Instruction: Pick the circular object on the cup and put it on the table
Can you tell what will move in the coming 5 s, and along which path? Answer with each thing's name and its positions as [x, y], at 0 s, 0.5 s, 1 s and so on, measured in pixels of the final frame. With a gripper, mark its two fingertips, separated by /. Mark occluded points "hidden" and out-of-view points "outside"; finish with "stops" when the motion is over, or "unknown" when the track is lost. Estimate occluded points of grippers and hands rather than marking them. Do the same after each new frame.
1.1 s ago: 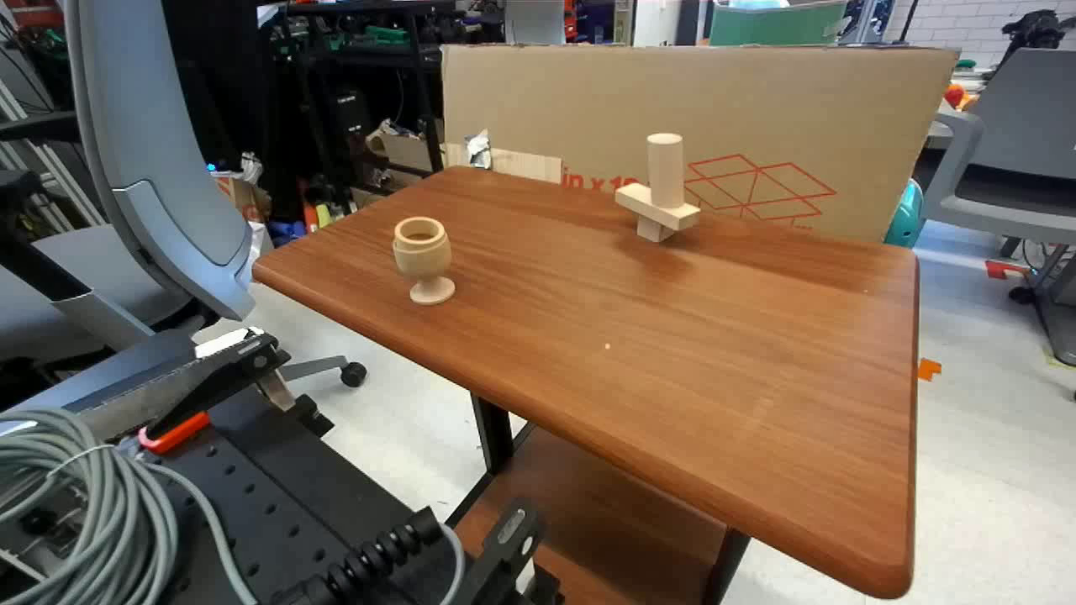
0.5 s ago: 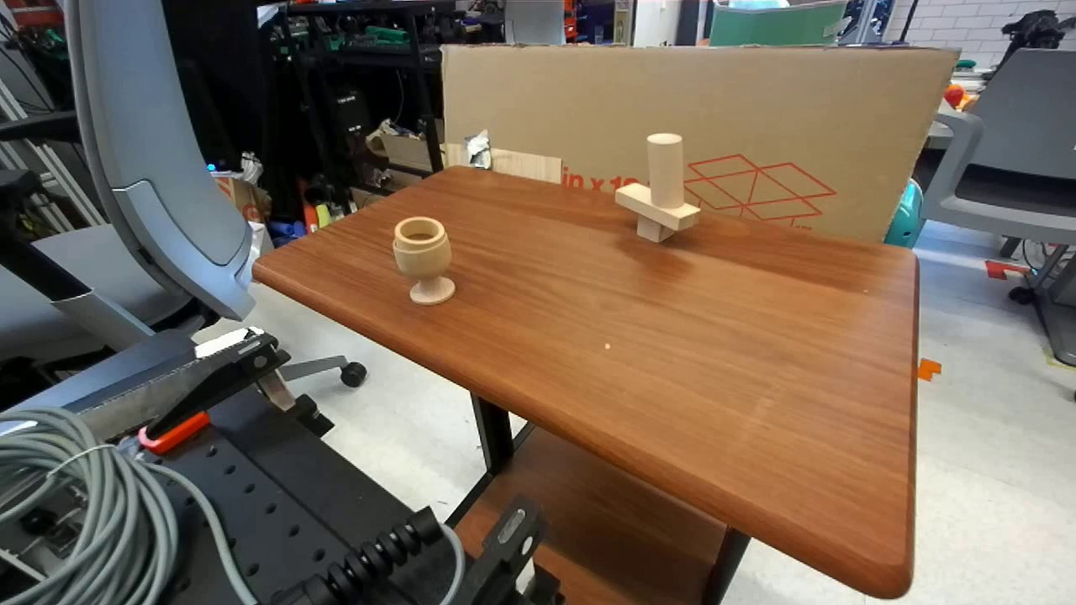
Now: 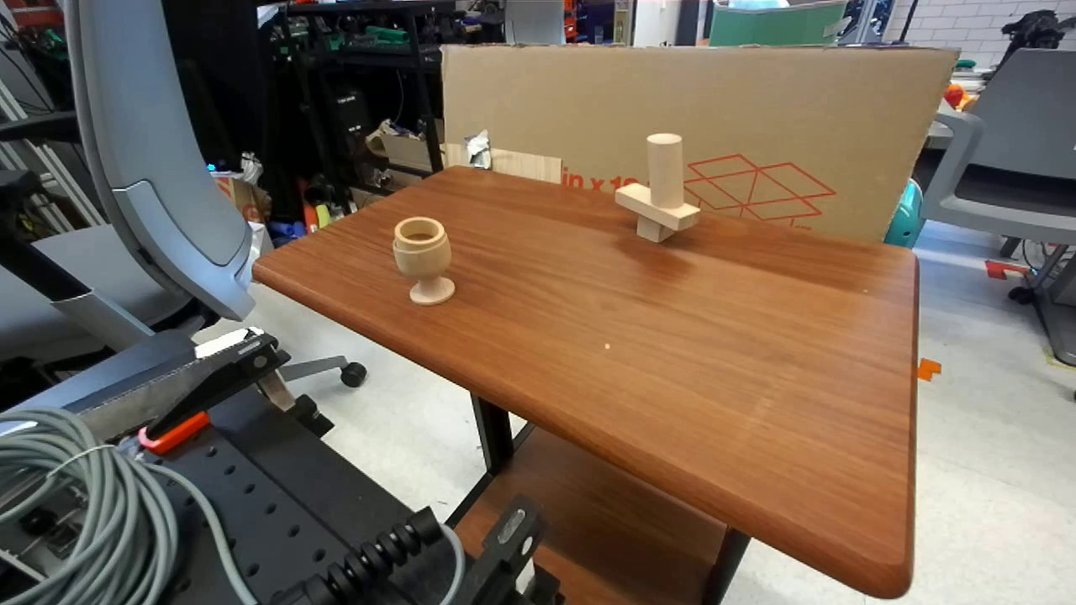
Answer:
wooden ring: [420, 234] [420, 234] [420, 234] [420, 234] [420, 234] [425, 236] [436, 240] [430, 219] [445, 165] [512, 113] [575, 148]
gripper: outside [396, 128]/[340, 129] [440, 181]/[382, 176] [447, 206]/[390, 197] [452, 216]/[392, 207] [451, 244]/[402, 238] [446, 247]/[413, 245] [441, 232]/[408, 230] [435, 161]/[403, 160] [524, 117]/[489, 118] [593, 139]/[556, 140]

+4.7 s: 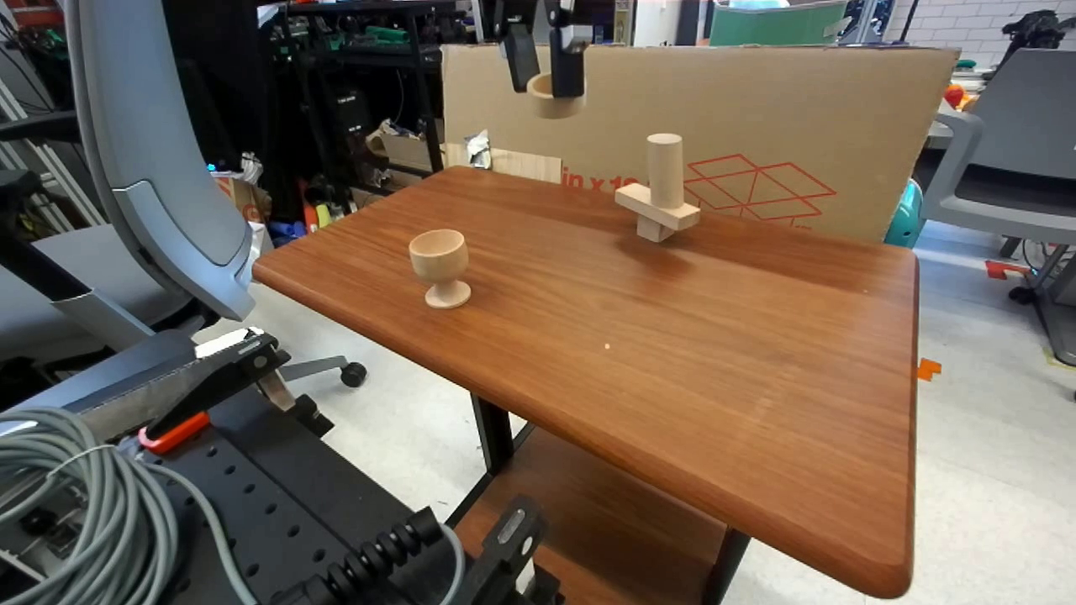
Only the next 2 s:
wooden ring: [557, 96] [591, 194] [619, 255] [638, 294] [639, 292]
gripper: [566, 100]/[530, 103] [601, 199]/[567, 195] [635, 281]/[605, 272] [645, 303]/[615, 294] [651, 252]/[593, 240]

